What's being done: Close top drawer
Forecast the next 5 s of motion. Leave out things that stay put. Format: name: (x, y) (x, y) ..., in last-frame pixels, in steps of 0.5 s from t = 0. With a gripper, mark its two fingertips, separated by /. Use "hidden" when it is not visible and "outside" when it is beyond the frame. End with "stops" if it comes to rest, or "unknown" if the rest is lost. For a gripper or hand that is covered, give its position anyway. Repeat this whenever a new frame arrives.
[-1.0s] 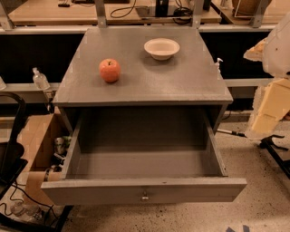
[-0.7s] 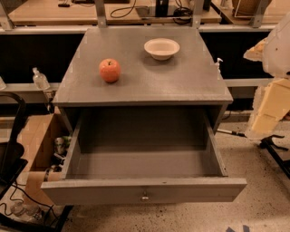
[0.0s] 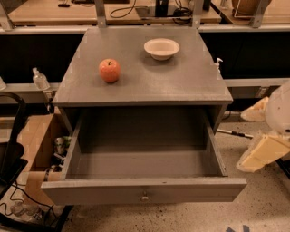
gray top drawer: (144, 157) (144, 157) (144, 157) (144, 157) (144, 157) (144, 155) (144, 151) (144, 140) (144, 129) stops
robot gripper with yellow fingers: (242, 116)/(238, 167) (230, 156)/(228, 180) (223, 172)/(222, 185) (215, 188)/(215, 194) (205, 205)/(206, 211) (197, 198)/(197, 203) (192, 188)/(193, 193) (186, 179)/(187, 184) (180, 170)/(181, 174) (179, 166)/(180, 170) (177, 154)/(178, 158)

